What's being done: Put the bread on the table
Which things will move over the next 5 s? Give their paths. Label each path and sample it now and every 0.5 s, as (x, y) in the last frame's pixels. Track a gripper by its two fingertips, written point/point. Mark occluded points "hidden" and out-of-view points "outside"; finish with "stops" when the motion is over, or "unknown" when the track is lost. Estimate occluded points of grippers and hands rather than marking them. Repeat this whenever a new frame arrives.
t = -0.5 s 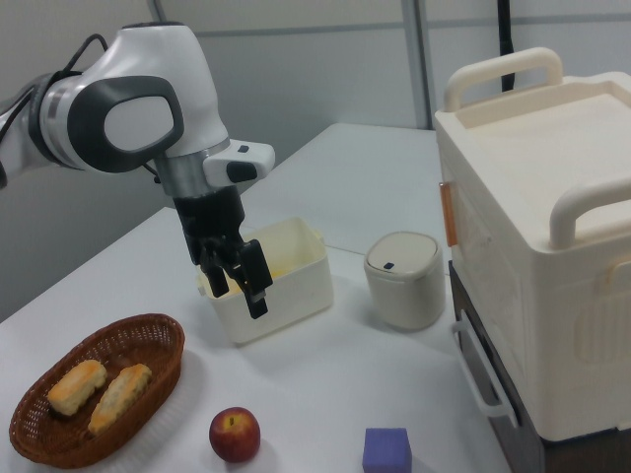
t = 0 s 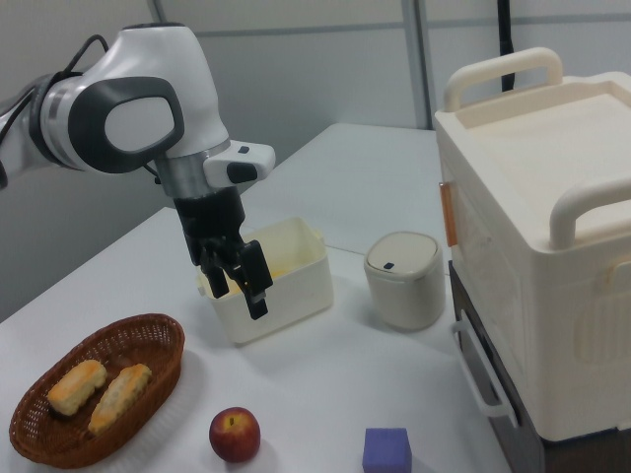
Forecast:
gripper: (261, 314)/(226, 296) (261, 315)/(226, 296) (248, 309)/(212, 292) (168, 298)/(128, 288) (103, 316)/(65, 306) (83, 353)/(48, 345) (87, 378)/(55, 370) (87, 382)/(55, 374) (90, 387)/(58, 380) (98, 390)/(66, 382) (92, 390)/(59, 383)

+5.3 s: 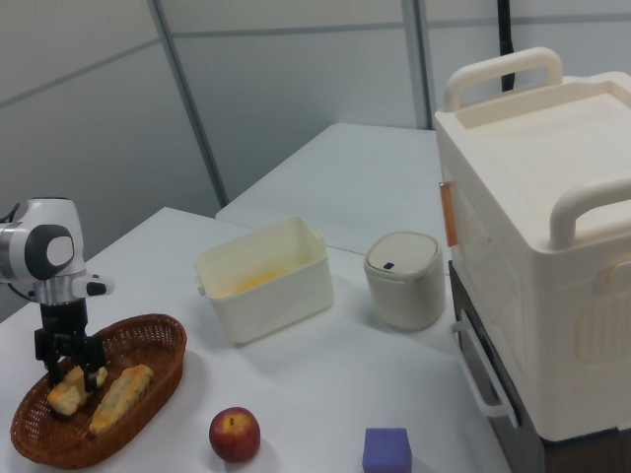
golden braided bread: (77, 389) (78, 390) (79, 390) (86, 378) (96, 358) (136, 353) (194, 358) (242, 383) (282, 420) (321, 456) (321, 456)
gripper: (90, 391)/(57, 384) (86, 386)/(52, 379) (92, 394)/(59, 388) (85, 396)/(73, 393) (82, 368)/(72, 365) (143, 355)/(133, 352) (194, 364)/(183, 360) (252, 384)/(238, 377) (281, 372)/(250, 355) (280, 325)/(249, 307) (258, 292)/(227, 273)

